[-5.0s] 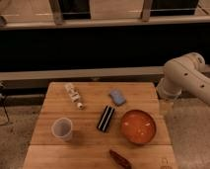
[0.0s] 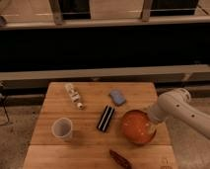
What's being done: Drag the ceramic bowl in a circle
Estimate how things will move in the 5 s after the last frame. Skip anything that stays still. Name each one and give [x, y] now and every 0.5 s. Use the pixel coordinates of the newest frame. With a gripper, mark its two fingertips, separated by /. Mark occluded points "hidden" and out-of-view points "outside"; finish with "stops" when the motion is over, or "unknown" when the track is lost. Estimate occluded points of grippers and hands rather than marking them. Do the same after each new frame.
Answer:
robot's right gripper: [149, 141]/[140, 117] [148, 141]/[139, 118] [148, 141]/[138, 118] [146, 141]/[136, 119] [146, 141]/[136, 119] [144, 136]/[133, 115] [142, 133]/[129, 114] [137, 129]/[130, 120] [132, 124]/[131, 123] [125, 120]/[124, 119] [126, 121]/[125, 120]

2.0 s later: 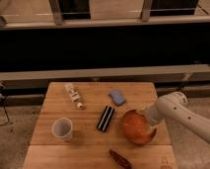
orange ceramic bowl: [138, 127] [138, 127] [138, 126] [138, 126] [138, 126] [138, 125] [138, 125] [137, 125] [135, 125] [134, 125] [132, 125]
robot's right gripper: [146, 141]/[136, 119] [144, 136]/[133, 115] [142, 133]/[129, 114] [137, 129]/[130, 120] [132, 124]/[131, 123] [125, 120]/[124, 119] [126, 121]/[125, 120] [122, 120]/[121, 119] [120, 122]/[119, 121] [118, 125]/[117, 124] [115, 128]/[114, 127]

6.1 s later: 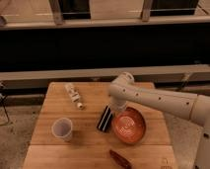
orange ceramic bowl: [129, 126] [128, 130] [128, 130] [136, 137] [143, 141] [147, 132] [140, 122] [125, 120] [122, 131] [134, 139] [147, 137]
robot's right gripper: [115, 123]/[114, 122] [114, 127]/[113, 126] [113, 128]/[112, 127] [117, 138]/[116, 138] [129, 136]/[128, 135] [133, 127]/[132, 126] [125, 119]/[124, 119] [110, 119]/[109, 119] [104, 132]/[103, 131] [117, 138]/[116, 137] [132, 134]/[131, 133]

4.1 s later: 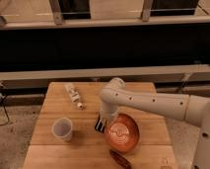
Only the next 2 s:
orange ceramic bowl: [122, 133] [137, 140] [149, 136] [146, 124] [138, 120]
robot's right gripper: [105, 133]/[104, 133] [121, 138]/[120, 137] [133, 132]/[132, 132] [134, 124]/[127, 120] [129, 124]/[114, 116]

